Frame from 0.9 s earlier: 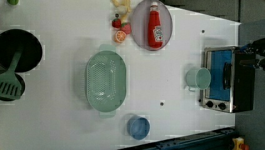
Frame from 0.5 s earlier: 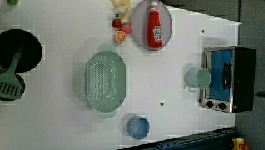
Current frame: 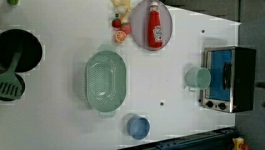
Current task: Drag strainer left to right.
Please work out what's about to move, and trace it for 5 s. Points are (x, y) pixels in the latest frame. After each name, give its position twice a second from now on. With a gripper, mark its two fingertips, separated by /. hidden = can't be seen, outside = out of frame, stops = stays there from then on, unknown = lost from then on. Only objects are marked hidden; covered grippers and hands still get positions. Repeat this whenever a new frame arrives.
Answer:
green strainer: (106, 81) (106, 81) (106, 81) (110, 84) (115, 85) (124, 82) (139, 79) (155, 78) (171, 79) (178, 78) (180, 78)
robot gripper: outside (161, 80)/(174, 99) (123, 79)/(130, 100) (113, 80)/(117, 99) (114, 79)/(116, 95) (125, 76)/(128, 95) (143, 71)/(144, 90) (160, 70)/(160, 87) (175, 70)/(175, 86) (181, 70)/(181, 86) (197, 68)/(201, 85)

